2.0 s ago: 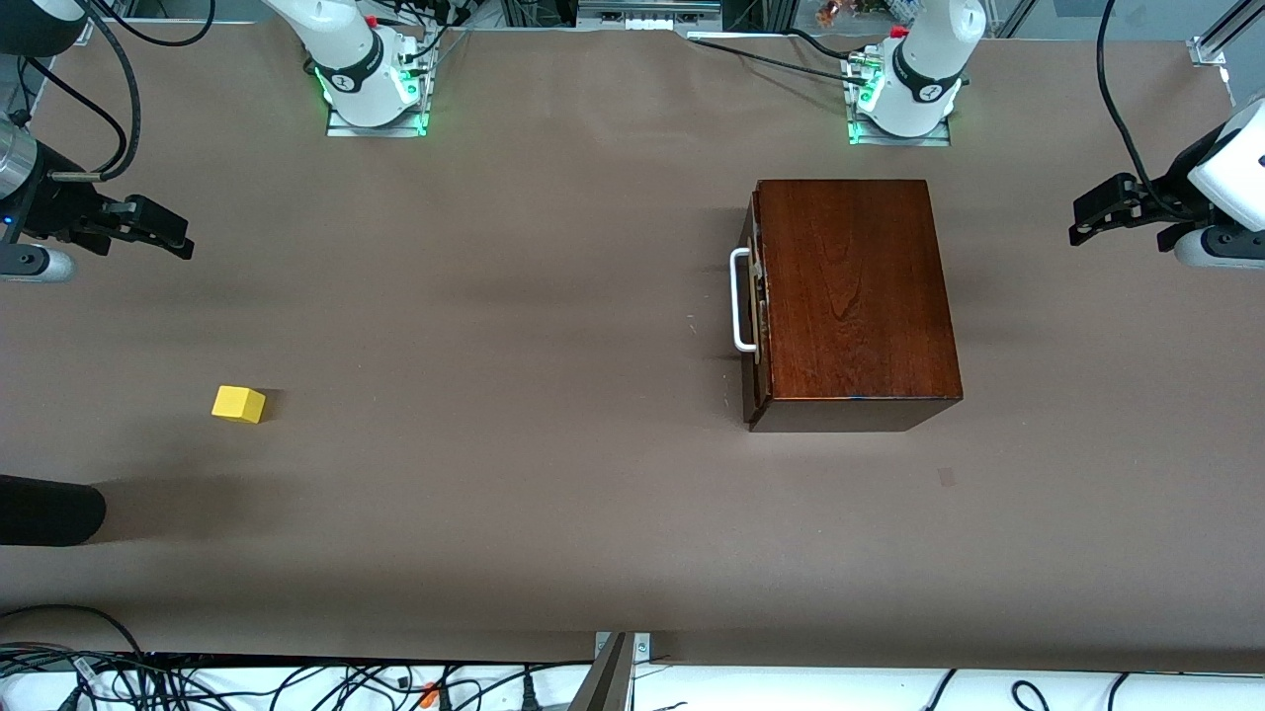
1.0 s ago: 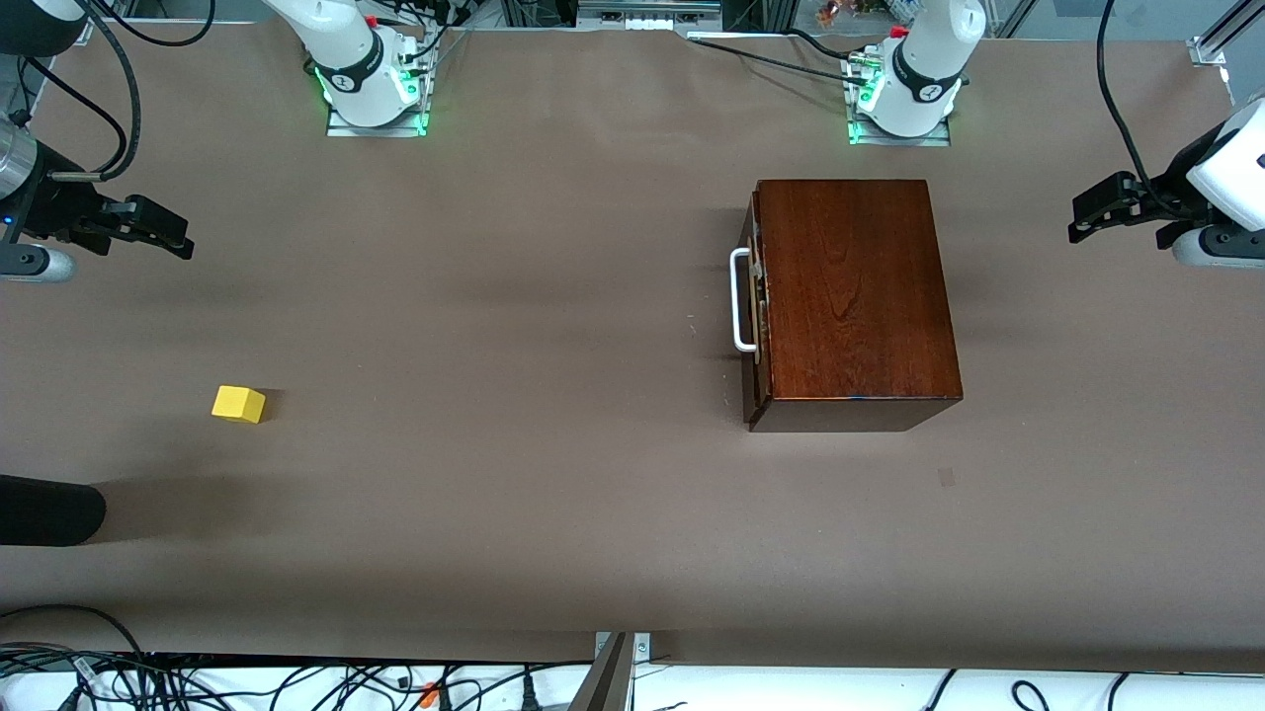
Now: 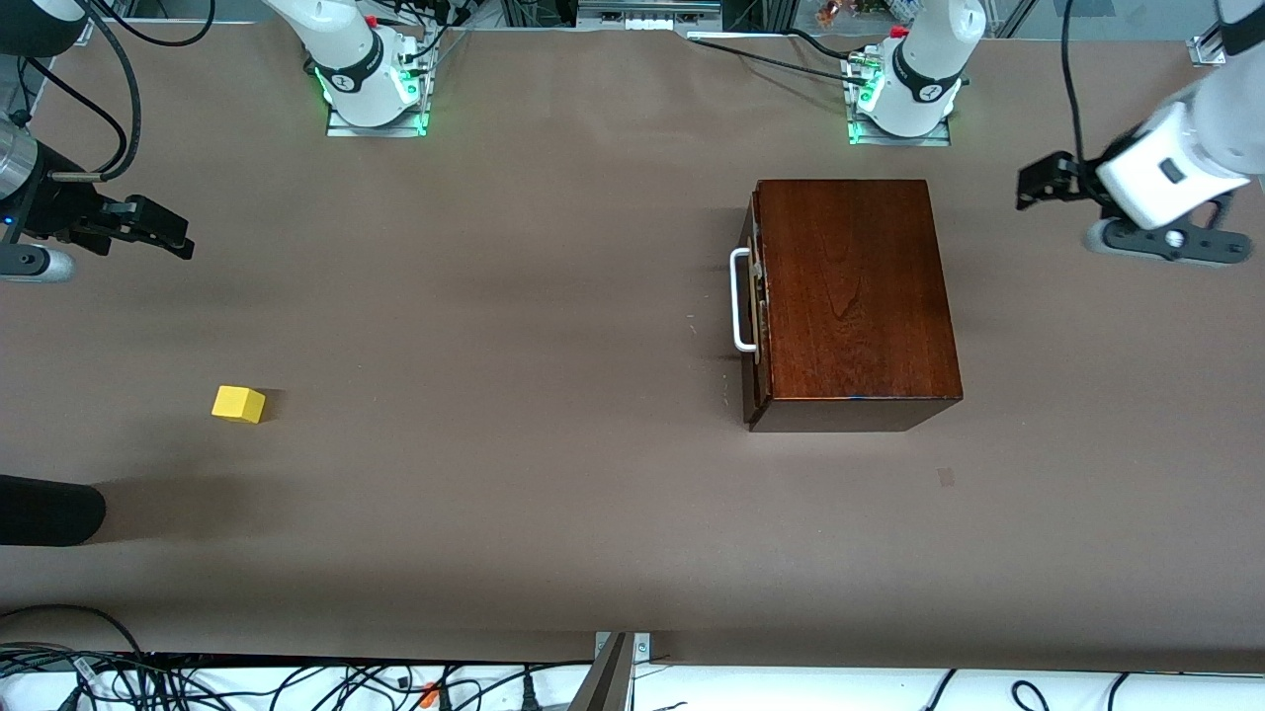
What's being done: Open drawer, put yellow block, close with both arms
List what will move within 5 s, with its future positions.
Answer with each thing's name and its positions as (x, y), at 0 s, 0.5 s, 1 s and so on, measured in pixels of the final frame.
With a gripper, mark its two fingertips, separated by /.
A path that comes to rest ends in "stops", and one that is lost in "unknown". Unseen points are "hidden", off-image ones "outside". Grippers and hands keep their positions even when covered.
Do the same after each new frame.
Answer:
wooden drawer with white handle: (838, 302) (838, 302) (838, 302) (838, 302) (838, 302) (838, 302) (838, 302) (834, 302) (819, 302) (810, 302) (803, 302)
robot's left gripper: (1022, 203)/(1100, 213) (916, 213)/(991, 235) (751, 251)/(818, 263) (703, 283)/(762, 293) (693, 291)/(750, 300) (686, 286)/(739, 294) (694, 291)/(746, 298) (691, 293)/(741, 299) (665, 295)/(716, 299) (658, 298)/(710, 300) (651, 297)/(703, 300)

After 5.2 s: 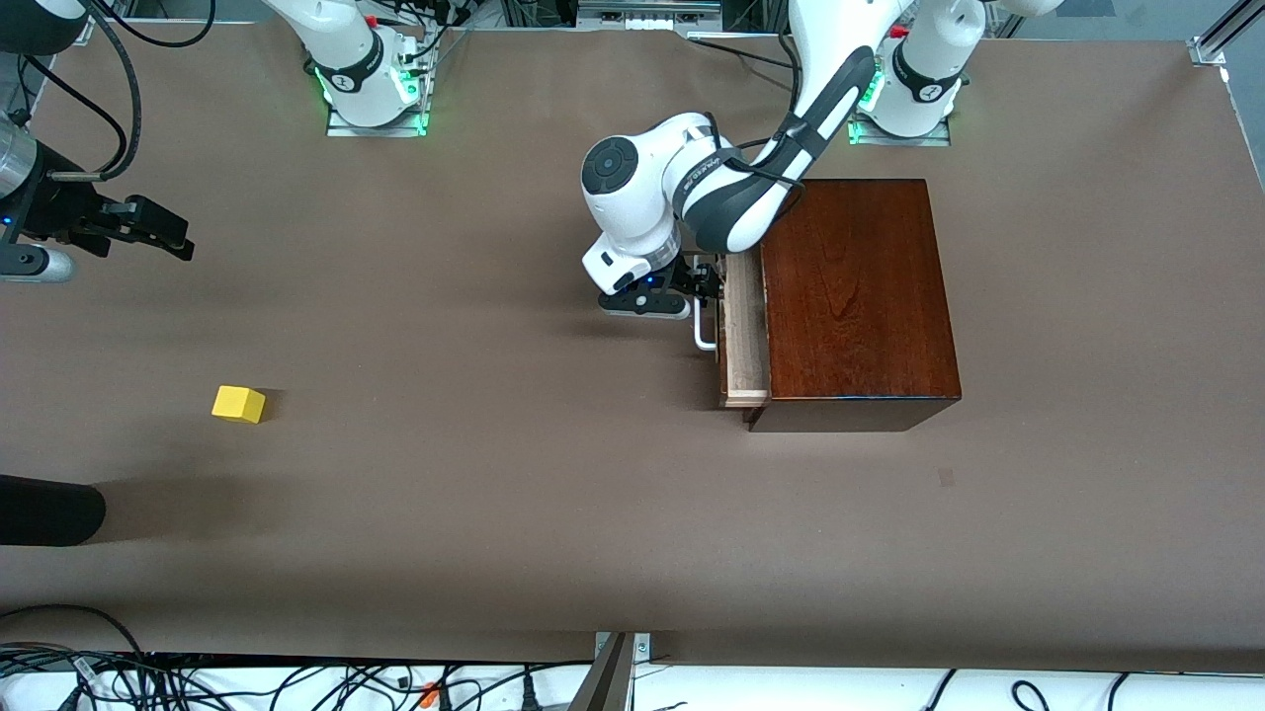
yellow block: (239, 403) (239, 403) (239, 403) (239, 403) (239, 403) (239, 403) (238, 403) (236, 403) (193, 380) (193, 345) (337, 288)
wooden drawer with white handle: (800, 302) (788, 302) (776, 302) stops
robot's left gripper: (650, 297)/(701, 300) (644, 297)/(696, 300) (622, 296)/(674, 300) (622, 292)/(674, 297) (617, 272)/(677, 273) (701, 269)/(772, 270) (838, 262)/(918, 273) (1016, 273)/(1094, 297) (1026, 240)/(1106, 248) stops
robot's right gripper: (110, 250)/(187, 253) (110, 249)/(187, 253) (105, 250)/(182, 254) (28, 293)/(106, 294) (89, 376)/(159, 376) (174, 400)/(232, 400) (200, 406)/(254, 408) (211, 404)/(258, 406) (208, 410)/(239, 411) (132, 336)/(170, 334) (236, 260)/(274, 271)

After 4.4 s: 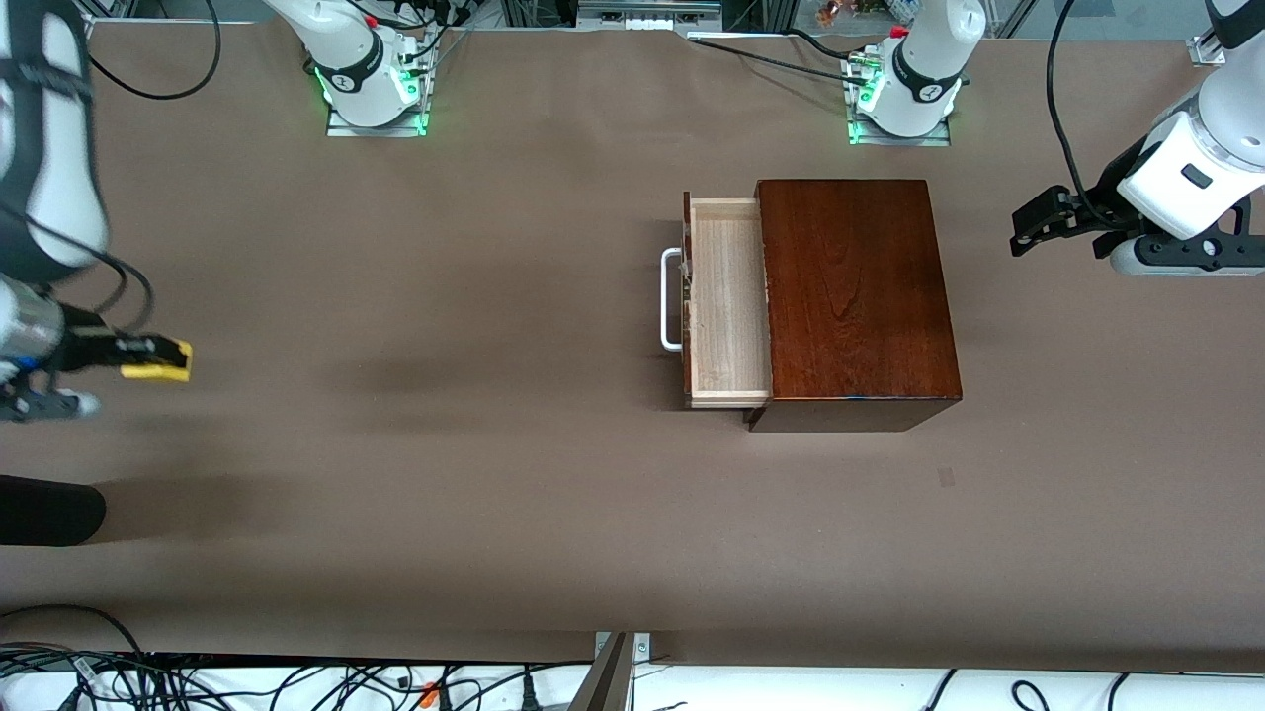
yellow block: (156, 359) (300, 303) (444, 246) (587, 203) (680, 209) (709, 235) (713, 258) stops
robot's left gripper: (1015, 248)/(1092, 250) (1019, 246)/(1096, 246) (1022, 244)/(1099, 245) (1020, 244)/(1097, 244) (1019, 243)/(1096, 243) (1019, 242)/(1096, 243) (1019, 242)/(1096, 243) (1019, 242)/(1095, 242) (1012, 240)/(1089, 242) (934, 220)/(1010, 232) (772, 200)/(833, 235)
robot's right gripper: (146, 362)/(182, 362) (185, 272)/(224, 279) (395, 212)/(428, 235) (584, 188)/(602, 220) (683, 191)/(689, 226) (712, 221)/(714, 253) (714, 245)/(714, 275) (715, 246)/(715, 286) (698, 232)/(695, 289) (563, 226)/(581, 292) (367, 260)/(421, 310)

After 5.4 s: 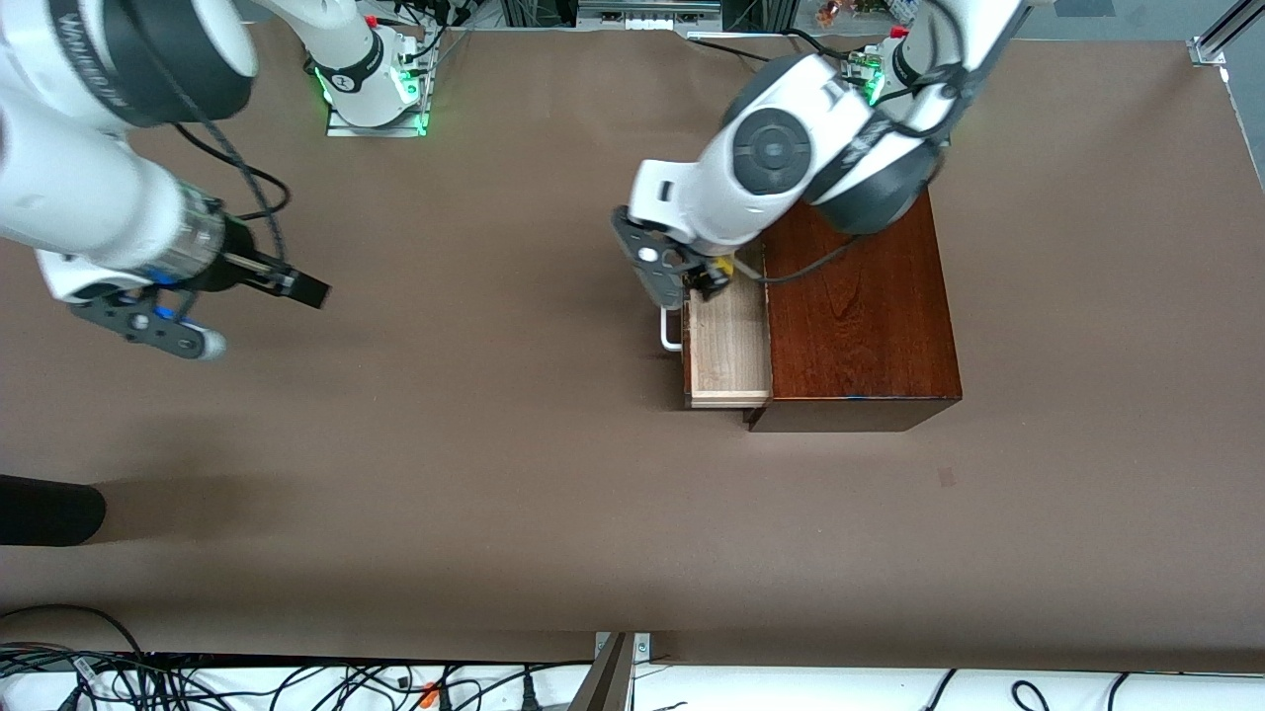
yellow block: (718, 265) (718, 265) (719, 265) (726, 265) (748, 266) hidden hidden hidden hidden hidden hidden
wooden drawer with white handle: (767, 302) (767, 302) (769, 302) (776, 302) (801, 302) (831, 302) stops
robot's left gripper: (657, 229)/(690, 283) (631, 247)/(633, 303) (647, 250)/(641, 303) (669, 247)/(662, 300) (691, 248)/(687, 303) (728, 256)/(729, 311) (728, 257)/(730, 313) (743, 215)/(772, 273) (854, 183)/(917, 229) (995, 216)/(1074, 247) (1055, 212)/(1138, 216)
robot's right gripper: (248, 268)/(317, 296) (152, 275)/(222, 284) (120, 272)/(192, 277) (115, 266)/(189, 270) (112, 256)/(186, 261) stops

